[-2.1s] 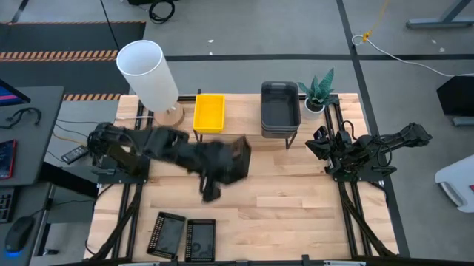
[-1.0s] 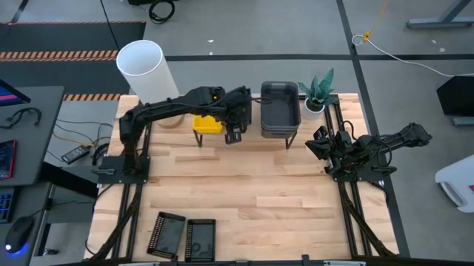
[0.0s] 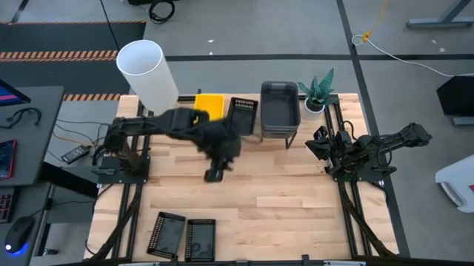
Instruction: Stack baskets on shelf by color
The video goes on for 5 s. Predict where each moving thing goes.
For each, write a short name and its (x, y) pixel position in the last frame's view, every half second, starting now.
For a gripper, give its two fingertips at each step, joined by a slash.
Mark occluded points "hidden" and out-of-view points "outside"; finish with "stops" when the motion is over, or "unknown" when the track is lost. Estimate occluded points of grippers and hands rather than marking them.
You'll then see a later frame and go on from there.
black slotted basket: (201, 240) (201, 240) (201, 240) (201, 240) (209, 221) (228, 175) (237, 118) (238, 110) stops
robot's left gripper: (234, 164)/(232, 171) (211, 212)/(210, 218) (204, 210)/(204, 222) (202, 215)/(202, 224) (208, 211)/(208, 211) (232, 158)/(232, 158) (235, 92)/(235, 92) (239, 91)/(239, 91) (235, 91)/(235, 92) (237, 87)/(238, 93) (239, 87)/(240, 91)

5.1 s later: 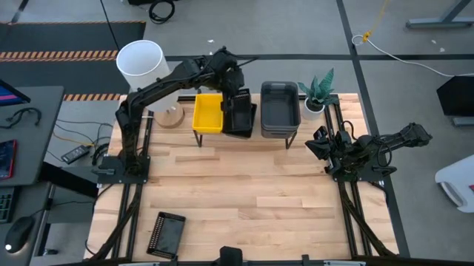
robot's left gripper: (240, 89)/(240, 93) (242, 92)/(242, 93) (238, 91)/(239, 97) (242, 93)/(243, 101) (242, 98)/(243, 104) (239, 133)/(237, 137) (218, 176)/(216, 179) (195, 208)/(195, 210) (176, 208)/(174, 216) (169, 208)/(166, 219) (175, 212)/(175, 217)

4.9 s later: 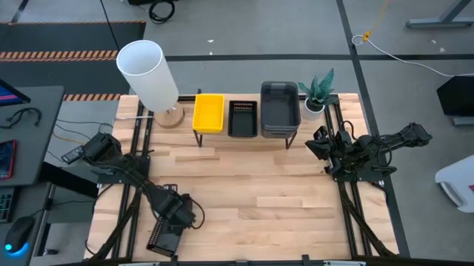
black slotted basket: (167, 233) (189, 231) (221, 195) (236, 136) (236, 115) (237, 114) (238, 111) (239, 108) stops
robot's left gripper: (172, 209)/(172, 216) (187, 214)/(187, 214) (223, 179)/(223, 179) (233, 109)/(233, 109) (234, 99)/(234, 99) (232, 93)/(232, 93) (233, 89)/(233, 89) (233, 86)/(234, 93) (233, 89)/(234, 95) (240, 97)/(242, 104) (239, 128)/(241, 137)

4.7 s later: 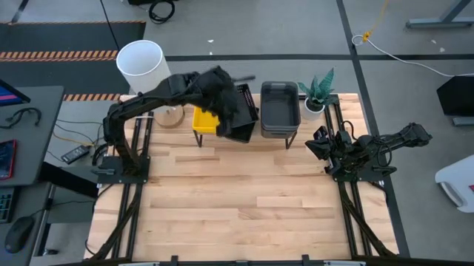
black slotted basket: (240, 106) (240, 106) (239, 105) (239, 103) (239, 101) (239, 107) (239, 117) (242, 119) stops
robot's left gripper: (239, 111)/(240, 119) (240, 131)/(243, 142) (245, 119)/(248, 130) (244, 114)/(246, 123) (241, 118)/(242, 121) (239, 118)/(239, 118) (233, 136)/(233, 136) (238, 134)/(238, 134) (238, 131)/(238, 135) (238, 123)/(238, 131) (242, 124)/(243, 132)

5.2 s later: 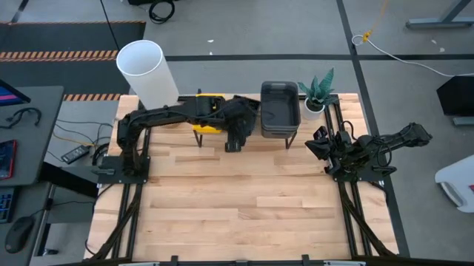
robot's left gripper: (244, 123)/(245, 134) (243, 126)/(243, 137) (245, 126)/(247, 131) (246, 131)/(247, 134) (244, 127)/(246, 137) (248, 124)/(250, 133) (259, 134)/(259, 141) (230, 123)/(229, 131) (174, 95)/(172, 104) (144, 106)/(142, 114) (152, 119)/(151, 126)

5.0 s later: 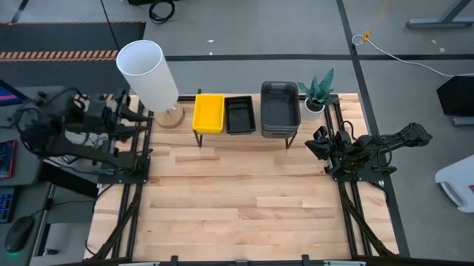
robot's left gripper: (152, 119)/(151, 126) (177, 143)/(176, 150) (181, 152)/(181, 158) (184, 157)/(184, 163) stops
robot's right gripper: (306, 143)/(306, 143) (306, 143)/(306, 143) (306, 143)/(306, 143) (306, 143)/(306, 143) (306, 143)/(306, 143) (306, 143)/(306, 143) (303, 146)/(303, 145) (293, 157)/(293, 157) (296, 156)/(296, 155) (296, 150)/(295, 150) (296, 150)/(295, 150)

